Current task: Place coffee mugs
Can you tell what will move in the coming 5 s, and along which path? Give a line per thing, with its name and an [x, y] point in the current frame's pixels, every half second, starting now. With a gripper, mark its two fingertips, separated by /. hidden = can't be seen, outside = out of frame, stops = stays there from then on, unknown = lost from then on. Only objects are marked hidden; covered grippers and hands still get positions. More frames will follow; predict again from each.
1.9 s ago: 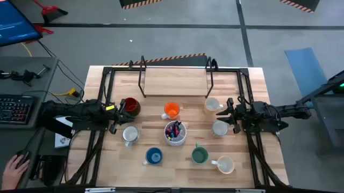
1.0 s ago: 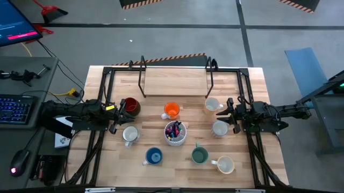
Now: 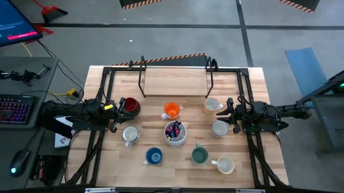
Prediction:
yellow patterned mug: [212, 106] [212, 106] [212, 106] [212, 106] [212, 106] [212, 106] [212, 106] [212, 106] [209, 106] [206, 106] [200, 105]
robot's left gripper: [135, 117]/[134, 118] [135, 117]/[134, 118] [135, 117]/[134, 118] [136, 111]/[136, 112] [136, 105]/[136, 106] stops
robot's right gripper: [217, 118]/[216, 115] [217, 118]/[216, 115] [216, 115]/[216, 112] [225, 96]/[226, 93] [215, 92]/[216, 89] [217, 95]/[218, 93] [211, 98]/[211, 96] [209, 100]/[210, 98] [208, 99]/[209, 97] [206, 100]/[206, 99] [202, 104]/[202, 104]

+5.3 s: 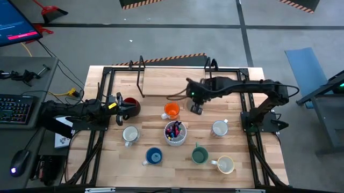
yellow patterned mug: [194, 105] [186, 68] [191, 67] [196, 70] [198, 70] stops
robot's right gripper: [194, 98]/[194, 98] [191, 61]/[191, 61] [193, 64]/[193, 64] [200, 64]/[200, 64] [202, 64]/[202, 64] [203, 65]/[203, 65] [202, 61]/[202, 61] [203, 64]/[203, 64] stops

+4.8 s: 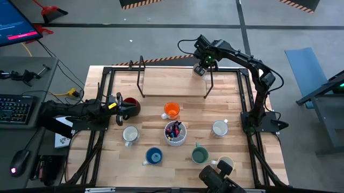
robot's left gripper: [136, 106]/[136, 107] [136, 106]/[136, 107] [136, 106]/[136, 107] [136, 106]/[136, 107] [136, 106]/[136, 107] [133, 104]/[133, 106] [128, 100]/[128, 101] [129, 98]/[130, 101] [131, 107]/[132, 110] [130, 108]/[131, 112] [131, 102]/[133, 106]
robot's right gripper: [202, 66]/[202, 66] [203, 66]/[203, 65] [201, 64]/[203, 62] [199, 60]/[201, 57] [192, 87]/[192, 85] [201, 111]/[201, 108] [203, 111]/[204, 108] [207, 119]/[207, 116] stops

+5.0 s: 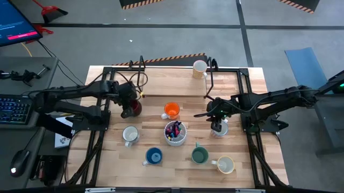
black mug with red interior: [132, 108] [132, 108] [132, 108] [132, 108] [133, 105] [136, 98] [140, 91] [148, 79] [154, 69] [150, 68] [150, 70]
robot's left gripper: [131, 102]/[133, 106] [135, 106]/[136, 110] [134, 107]/[135, 111] [134, 109]/[135, 112] [135, 114]/[135, 114] [130, 108]/[131, 108] [149, 95]/[149, 95] [158, 81]/[158, 81] [154, 74]/[154, 74] stops

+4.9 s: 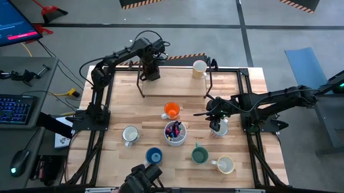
orange mug with white handle: [171, 111] [171, 111] [171, 111] [171, 111] [171, 111] [171, 111] [171, 111] [171, 111] [172, 111] [173, 112] [171, 100]
robot's left gripper: [153, 76]/[153, 76] [152, 74]/[152, 75] [152, 73]/[153, 76] [150, 64]/[152, 67] [155, 86]/[155, 90] [135, 117]/[135, 120] [129, 114]/[130, 118] stops
robot's right gripper: [206, 119]/[206, 116] [206, 119]/[206, 116] [206, 119]/[206, 116] [206, 119]/[206, 116] [207, 121]/[208, 117] [209, 120]/[209, 117] [191, 113]/[191, 109] [177, 106]/[177, 102] [174, 106]/[174, 103] [174, 106]/[174, 106] [168, 94]/[168, 94]

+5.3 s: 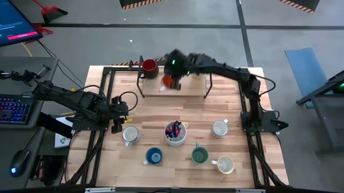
orange mug with white handle: [169, 82] [179, 66] [182, 70] stops
robot's left gripper: [128, 116]/[128, 120] [129, 114]/[129, 119] [129, 115]/[129, 119] [129, 115]/[129, 119] [129, 115]/[129, 119] [129, 115]/[129, 119] [129, 115]/[129, 119] [129, 115]/[129, 119] [129, 123]/[129, 127] [135, 127]/[135, 131] [135, 128]/[135, 131]
robot's right gripper: [169, 75]/[169, 75] [180, 62]/[180, 62] [184, 65]/[184, 65] [186, 65]/[186, 65] [185, 66]/[186, 65] [183, 64]/[185, 61] [188, 79]/[190, 76] [184, 112]/[183, 109] [198, 123]/[198, 119] [210, 117]/[211, 113] [211, 114]/[212, 111]

